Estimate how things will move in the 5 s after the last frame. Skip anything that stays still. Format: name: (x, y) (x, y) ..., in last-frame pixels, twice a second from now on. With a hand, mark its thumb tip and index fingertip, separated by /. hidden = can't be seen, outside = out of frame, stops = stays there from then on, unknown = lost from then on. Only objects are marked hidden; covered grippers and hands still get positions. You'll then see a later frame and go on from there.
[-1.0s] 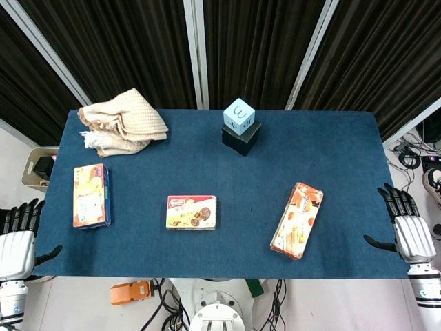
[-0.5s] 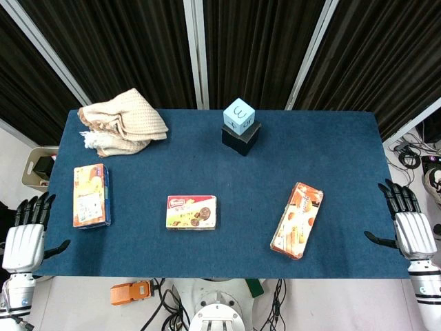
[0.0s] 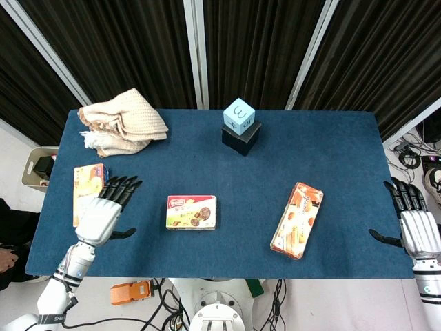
red and cream biscuit box: (192, 212) (192, 212) (192, 212) (192, 212) (192, 212) (202, 199) (208, 189) (206, 186) (203, 186) (194, 185) (191, 185)
left robot hand: (136, 230)/(142, 181) (177, 235)/(194, 188) (198, 236)/(212, 192) (199, 231)/(207, 189) (200, 230)/(208, 192) (209, 217)/(214, 179) (217, 205)/(212, 165) (213, 201)/(204, 162) (209, 200)/(199, 163) (200, 201)/(195, 157) (187, 202)/(189, 155)

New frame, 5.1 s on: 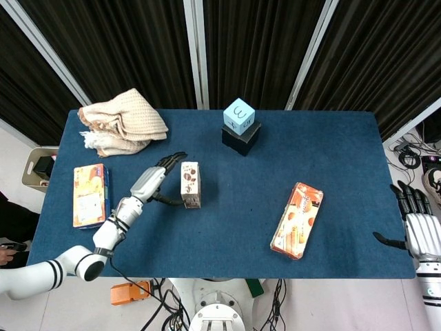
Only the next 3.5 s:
red and cream biscuit box: (191, 185) (191, 185) (192, 185) (198, 182) (210, 176) (214, 177) (211, 180) (206, 182)
left robot hand: (185, 202)/(187, 155) (188, 204)/(197, 156) (194, 201)/(204, 156) (199, 193)/(204, 155) (206, 186)/(207, 155) (208, 188)/(209, 157) (203, 190)/(204, 157) (192, 192)/(196, 148)

